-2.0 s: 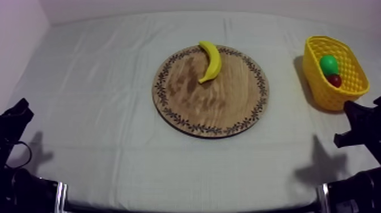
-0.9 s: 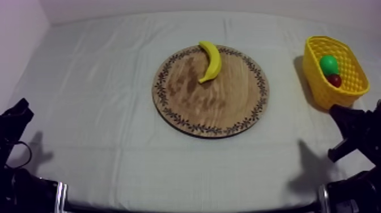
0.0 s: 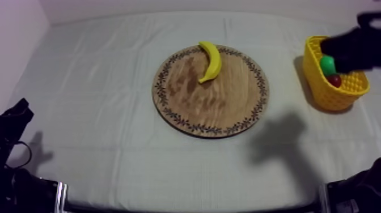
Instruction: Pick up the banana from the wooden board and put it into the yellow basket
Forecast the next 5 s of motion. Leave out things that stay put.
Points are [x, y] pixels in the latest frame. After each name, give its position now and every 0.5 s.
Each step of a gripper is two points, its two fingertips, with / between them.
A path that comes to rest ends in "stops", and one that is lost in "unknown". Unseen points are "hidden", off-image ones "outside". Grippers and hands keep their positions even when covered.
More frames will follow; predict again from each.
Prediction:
yellow banana: [213, 61] [213, 61] [213, 61] [213, 61] [213, 61] [213, 61] [213, 61] [213, 61] [214, 65] [216, 43] [223, 8]
robot's right gripper: [324, 42]/[324, 42] outside outside outside [210, 12]/[248, 5] [204, 47]/[238, 38] [199, 61]/[230, 52] [204, 63]/[227, 57] [208, 65]/[220, 61] [206, 36]/[219, 33] outside

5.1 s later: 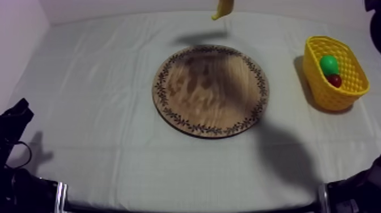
yellow banana: [224, 1] [262, 1] [328, 17] [332, 34] [335, 50] [339, 67] [332, 75] stops
small red fruit: [334, 81] [334, 81] [334, 81] [334, 82] [335, 83] [335, 84] [343, 89] stops
robot's right gripper: outside outside [324, 7]/[337, 7] [361, 32]/[372, 33] [351, 48]/[362, 48] [331, 62]/[343, 62] [319, 64]/[348, 64] [332, 48]/[361, 51] [349, 48]/[370, 49] [366, 67]/[373, 66] [359, 97]/[359, 96]

